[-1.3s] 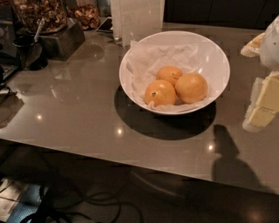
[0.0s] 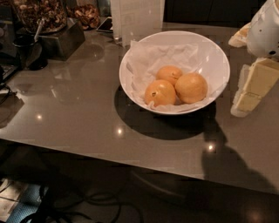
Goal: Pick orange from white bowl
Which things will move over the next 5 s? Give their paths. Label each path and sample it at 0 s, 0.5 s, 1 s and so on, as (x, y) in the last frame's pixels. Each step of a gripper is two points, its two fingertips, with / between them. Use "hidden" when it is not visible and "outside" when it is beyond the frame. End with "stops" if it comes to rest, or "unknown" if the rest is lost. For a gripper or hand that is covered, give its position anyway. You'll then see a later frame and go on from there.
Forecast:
robot gripper: (230, 43)/(238, 114) (224, 43)/(229, 107) (218, 43)/(221, 100) (214, 51)/(215, 95) (204, 49)/(206, 94) (192, 47)/(197, 93) (189, 51)/(193, 93) (188, 55)/(191, 95) (187, 61)/(189, 99) (187, 65)/(188, 102) (187, 68)/(188, 104)

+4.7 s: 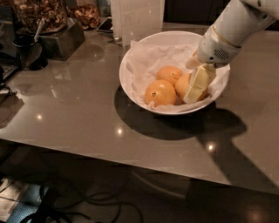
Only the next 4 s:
orange: (191, 88) (191, 88) (191, 88) (190, 88) (190, 88) (191, 87) (191, 86) (201, 78) (212, 78)
robot gripper: (187, 66)/(188, 102) (187, 70)/(188, 104) (186, 73)/(187, 106) (187, 75)/(186, 106) (188, 76)/(186, 105) (188, 76)/(186, 103) (189, 75)/(187, 102) (196, 66)/(196, 96) (203, 62)/(208, 97)

